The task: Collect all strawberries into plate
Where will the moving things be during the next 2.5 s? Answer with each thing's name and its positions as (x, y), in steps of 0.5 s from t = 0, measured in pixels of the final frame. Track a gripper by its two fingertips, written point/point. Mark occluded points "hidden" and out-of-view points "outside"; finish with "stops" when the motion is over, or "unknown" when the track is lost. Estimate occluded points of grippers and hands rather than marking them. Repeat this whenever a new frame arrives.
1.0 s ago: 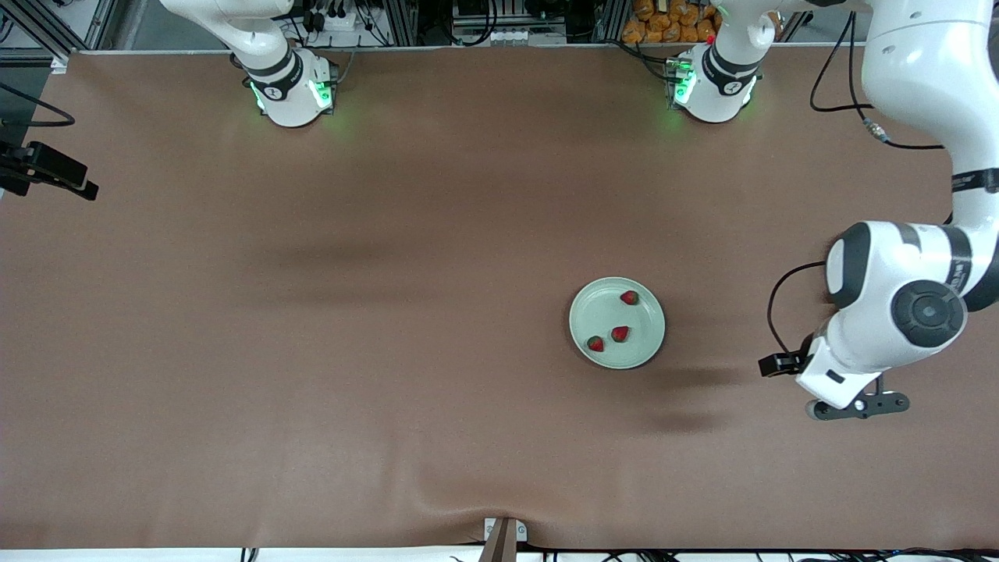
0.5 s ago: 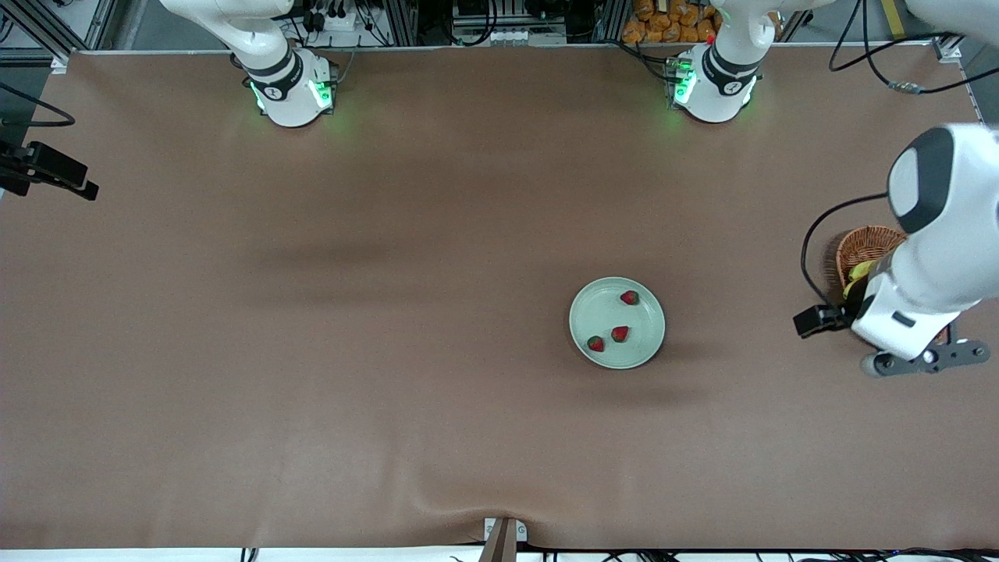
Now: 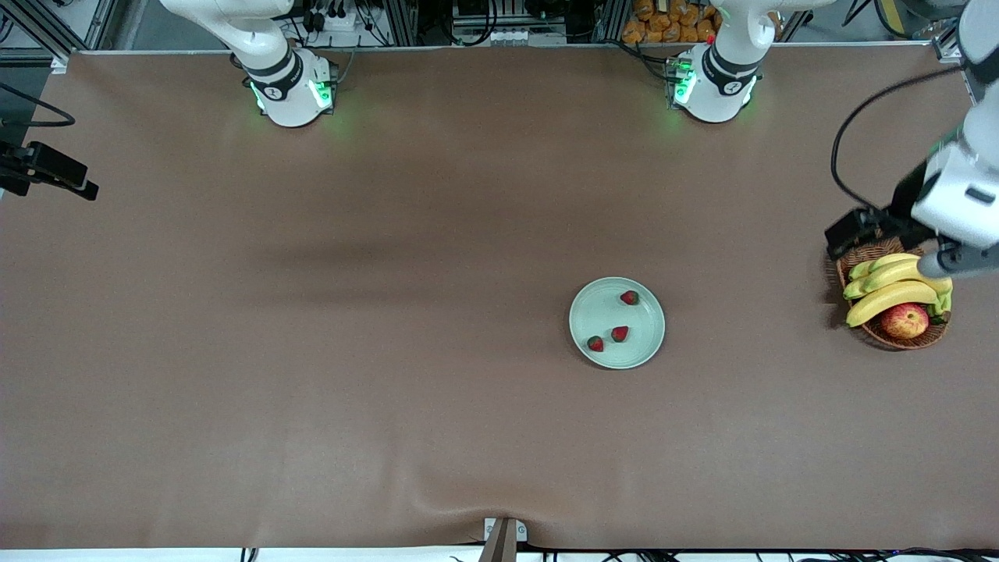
robot's left gripper: (834, 258)/(900, 247) (840, 188)/(909, 179) (858, 196)/(927, 190) (857, 196)/(928, 191) (854, 195)/(924, 191) (849, 190)/(918, 186)

